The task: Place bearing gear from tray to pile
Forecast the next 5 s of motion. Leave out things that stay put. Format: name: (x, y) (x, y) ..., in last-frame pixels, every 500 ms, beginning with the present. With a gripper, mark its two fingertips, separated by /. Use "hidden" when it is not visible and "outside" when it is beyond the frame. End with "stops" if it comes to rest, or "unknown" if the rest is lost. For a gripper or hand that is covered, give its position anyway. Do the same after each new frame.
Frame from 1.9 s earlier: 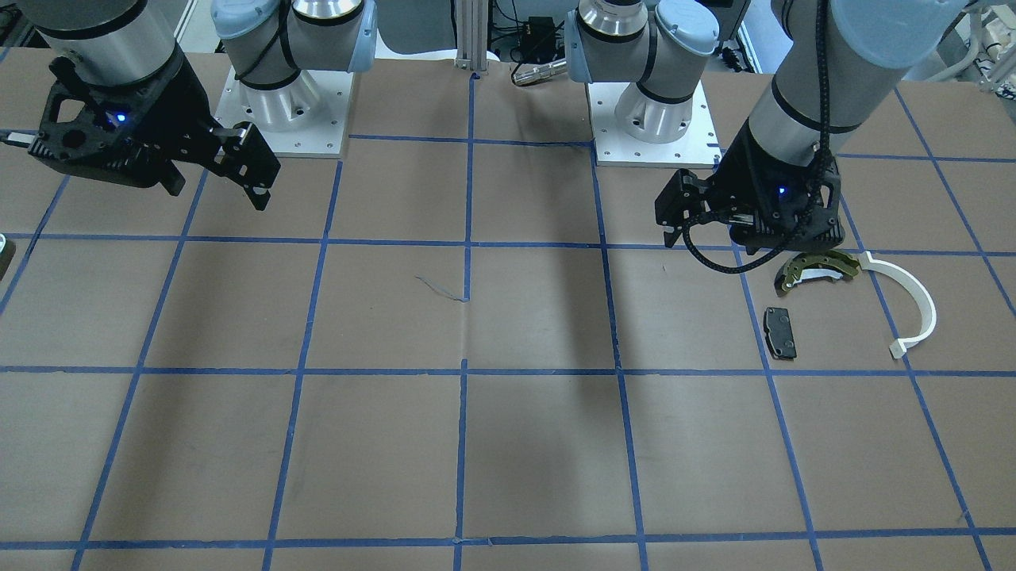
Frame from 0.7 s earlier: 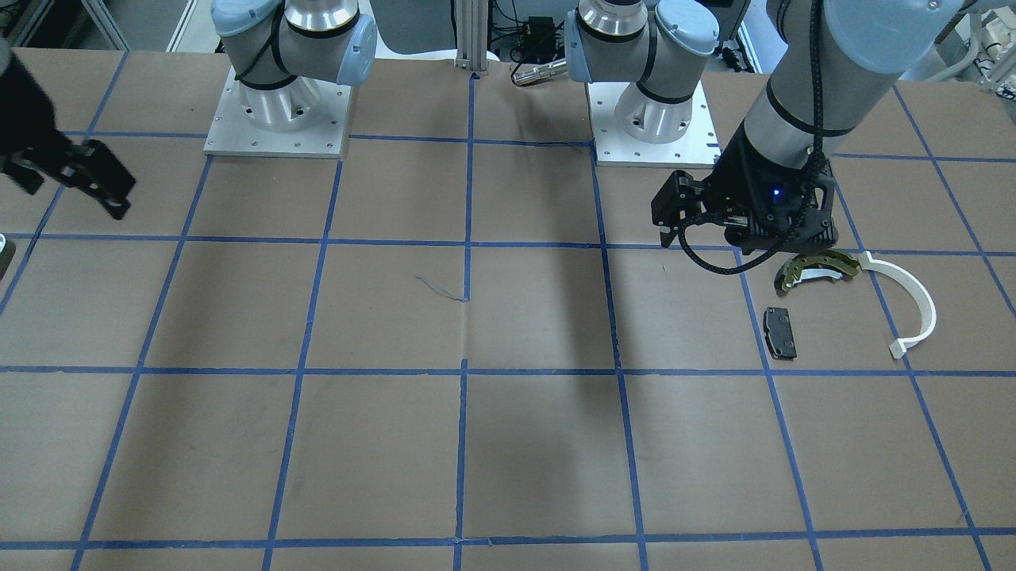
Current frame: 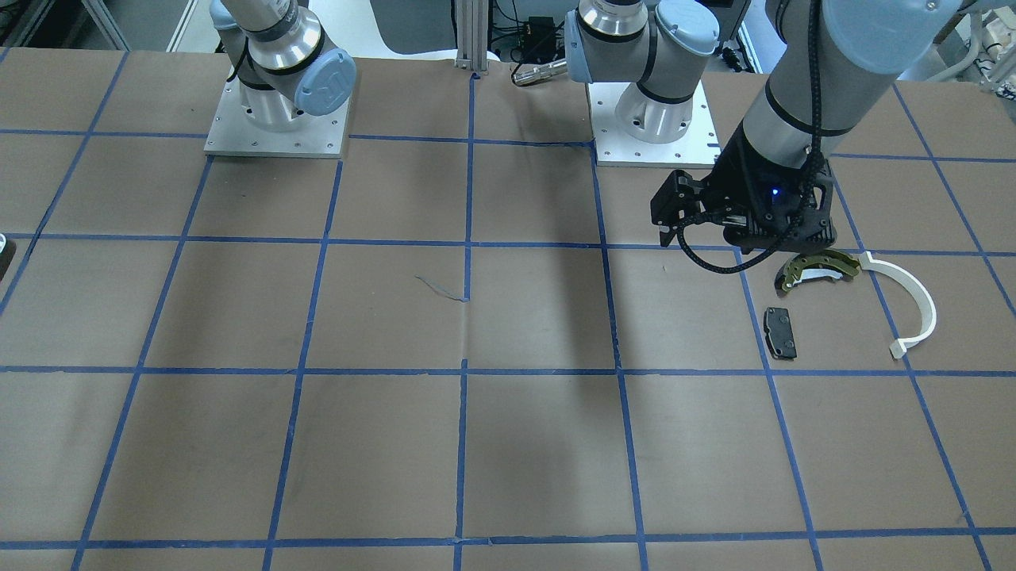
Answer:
robot's right gripper: outside outside outside outside outside outside outside outside outside (73, 374)/(55, 374) (330, 392)/(313, 394)

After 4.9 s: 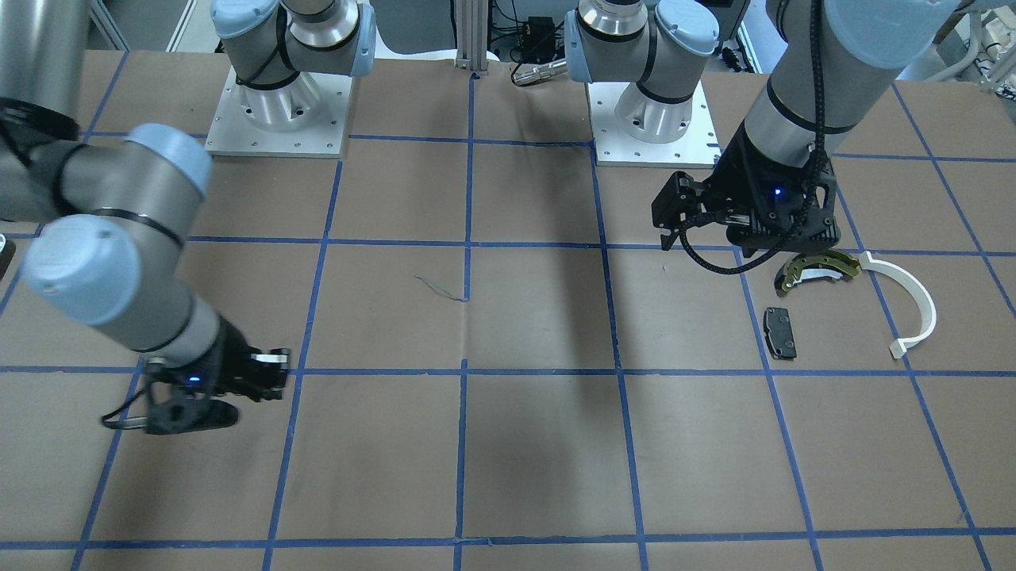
robot's left gripper: (738, 255)/(664, 248) (738, 256)/(665, 250) (741, 259)/(667, 252) (735, 290)/(662, 283) (696, 319)/(625, 314) (615, 357)/(548, 352) (558, 383)/(495, 378) (531, 401)/(473, 394) (520, 398)/(468, 389) (517, 397)/(478, 391) (506, 396)/(491, 394)
robot's right gripper: (270, 391)/(253, 393) (449, 377)/(433, 379) (487, 370)/(463, 371) (430, 392)/(367, 394) (213, 402)/(153, 389) (12, 362)/outside outside outside outside outside outside

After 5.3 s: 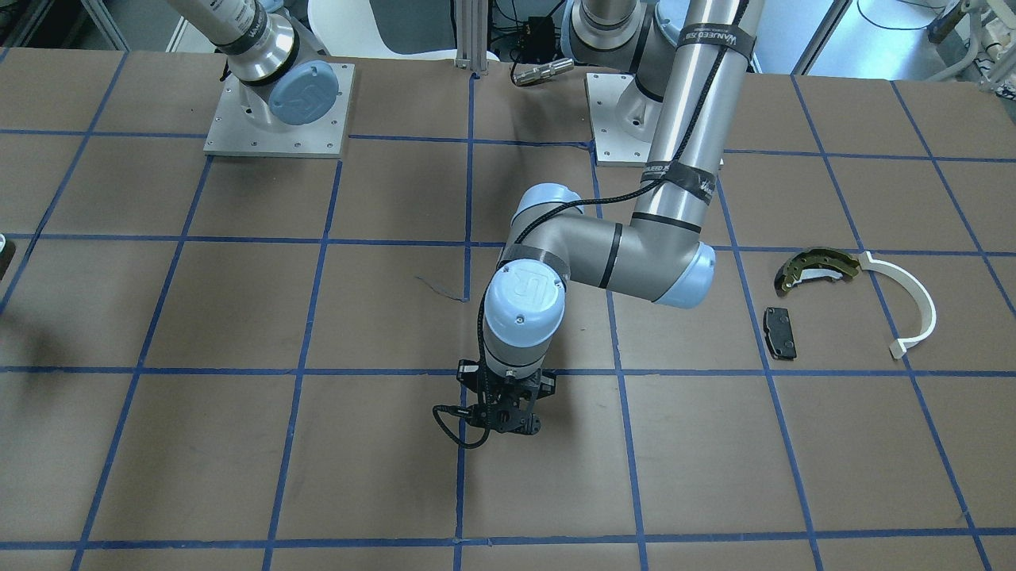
robot's left gripper: (510, 400)/(496, 398) (618, 411)/(601, 410) (778, 390)/(759, 389) (855, 351)/(838, 352) (854, 334)/(839, 334) (835, 326)/(821, 327) (824, 324)/(811, 324) (824, 325)/(809, 325) (851, 329)/(806, 331) (858, 369)/(801, 376) (742, 394)/(676, 396)
robot's right gripper: outside (47, 300)/(33, 295) (277, 327)/(264, 320) (449, 339)/(437, 332) (476, 351)/(458, 341) (484, 370)/(434, 346) (389, 361)/(329, 335) (293, 287)/(221, 266) (301, 246)/(222, 237) (285, 235)/(201, 226) (279, 253)/(193, 243)

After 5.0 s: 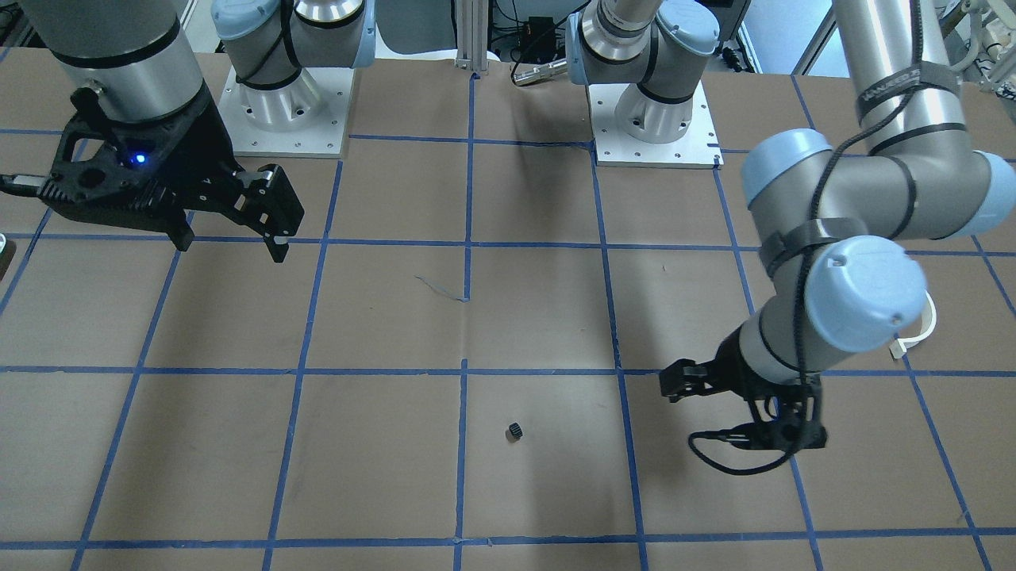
robot's left gripper: (739, 394)/(673, 396) (626, 421)/(561, 421) (569, 427)/(509, 429) (553, 427)/(495, 433) (542, 427)/(497, 434) (533, 430)/(524, 432) (593, 437)/(583, 439) (737, 422)/(727, 422) (848, 367)/(839, 368) (871, 324)/(863, 324) (843, 320)/(836, 320)

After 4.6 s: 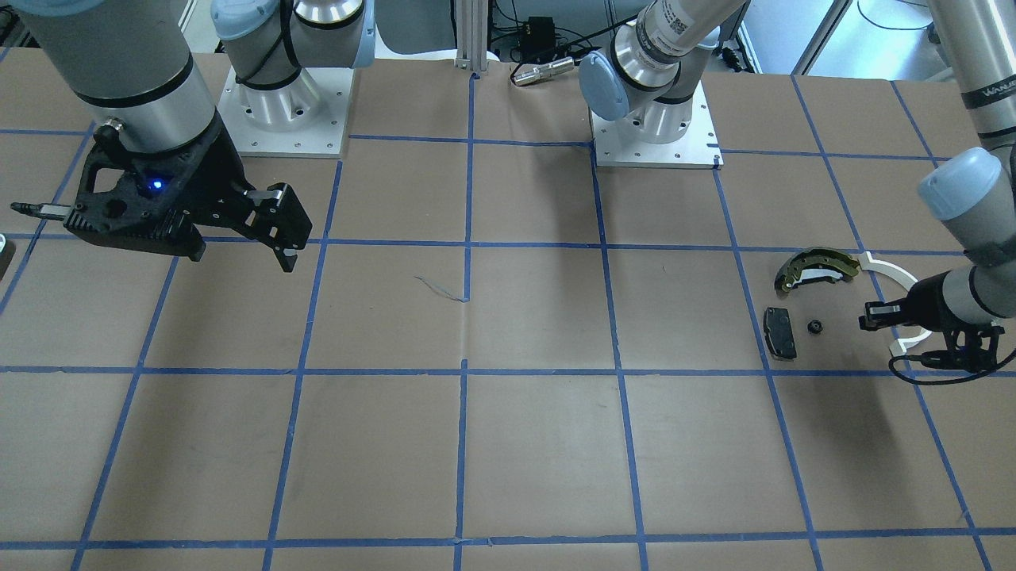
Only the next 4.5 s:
robot's left gripper: (868, 323)/(860, 323) (838, 319)/(831, 319) (831, 313)/(823, 313) (834, 319)/(827, 319) (841, 322)/(821, 321) (868, 322)/(830, 321) (899, 327)/(841, 330) (856, 311)/(786, 312) (757, 263)/(680, 259) (721, 236)/(648, 229)

